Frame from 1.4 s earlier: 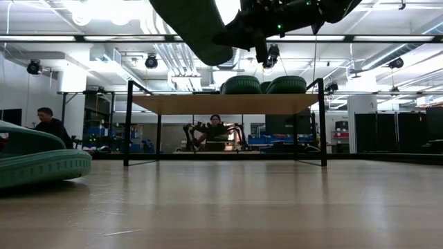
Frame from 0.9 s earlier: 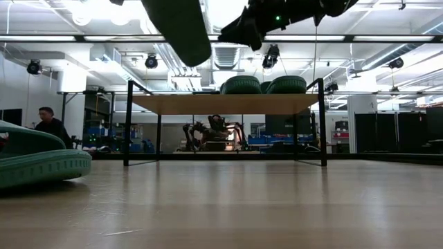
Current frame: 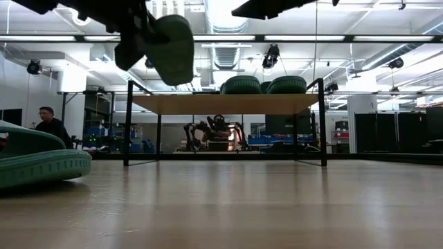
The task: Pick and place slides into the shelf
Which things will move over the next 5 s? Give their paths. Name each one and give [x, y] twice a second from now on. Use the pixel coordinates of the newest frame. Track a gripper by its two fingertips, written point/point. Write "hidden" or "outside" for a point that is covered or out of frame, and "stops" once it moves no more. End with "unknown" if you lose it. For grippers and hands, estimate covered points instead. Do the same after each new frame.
green slide sandal: [170, 50] [166, 60] [163, 71] [160, 82] stops
robot's left gripper: [167, 36]/[167, 38] [168, 57]/[168, 59] [159, 80]/[159, 82] [157, 75]/[158, 86] [156, 76]/[156, 90] [148, 77]/[148, 90] [143, 71]/[143, 83] [137, 70]/[137, 81] [129, 66]/[126, 74] [84, 66]/[70, 55] [29, 81]/[29, 59]
robot's right gripper: [233, 13]/[236, 12] [233, 17]/[236, 15] [233, 19]/[236, 18] [233, 19]/[236, 18] [233, 20]/[236, 19] [234, 21]/[237, 20] [235, 27]/[237, 25] [236, 27]/[238, 25] [236, 27]/[238, 25] [233, 16]/[233, 16] [233, 12]/[232, 13]

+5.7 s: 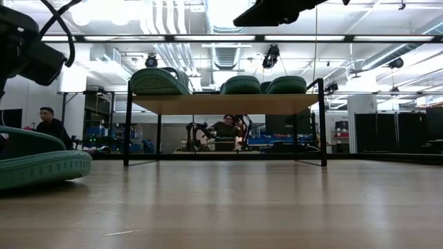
green slide sandal: [31, 158] [31, 158] [32, 158] [55, 110] [87, 45] [100, 19] [99, 14] [97, 10] [99, 7] [106, 8] [144, 19]
robot's left gripper: outside [5, 121]/[17, 101] [8, 132]/[19, 111] [28, 109]/[28, 109] [93, 3]/[93, 2] outside outside outside outside outside outside
robot's right gripper: [236, 24]/[235, 23] [237, 28]/[237, 27] [237, 30]/[237, 29] [235, 24]/[235, 24] outside outside outside outside outside outside outside

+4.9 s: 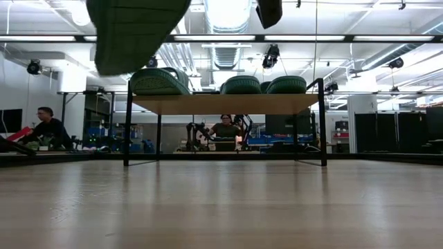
green slide sandal: [137, 21] [189, 6] [207, 25] [210, 36] [209, 41] [208, 51] [203, 64] [204, 65] [204, 66] [204, 67] [203, 72]
robot's right gripper: outside outside [219, 6]/[219, 4] [219, 9]/[220, 8] [214, 10]/[215, 10] [218, 35]/[218, 34] [210, 56]/[210, 55] [213, 58]/[213, 57] [211, 59]/[212, 57] [211, 61]/[214, 55] [217, 72]/[221, 63]

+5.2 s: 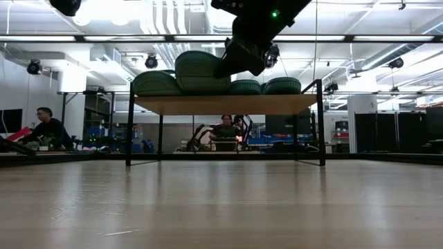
robot's left gripper: outside outside outside outside outside outside outside outside [102, 19]/[88, 10] [118, 29]/[109, 23] [113, 40]/[110, 38]
robot's right gripper: [217, 72]/[221, 63] [212, 54]/[216, 45] [215, 26]/[222, 22] outside outside [312, 31]/[312, 31] [342, 33]/[342, 33] [351, 44]/[351, 44] [347, 64]/[347, 64] stops

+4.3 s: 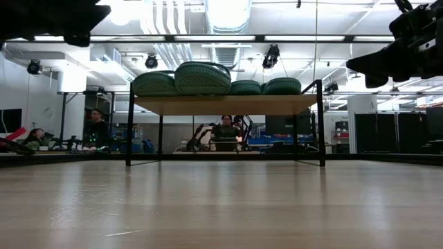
robot's left gripper: [113, 16]/[103, 8] [115, 37]/[110, 34] [108, 57]/[108, 57] [102, 65]/[102, 65] stops
robot's right gripper: [347, 65]/[347, 65] [347, 66]/[347, 66] [346, 67]/[346, 68] [343, 68]/[343, 68] [345, 79]/[345, 79] [343, 77]/[343, 77] [346, 65]/[346, 65] stops

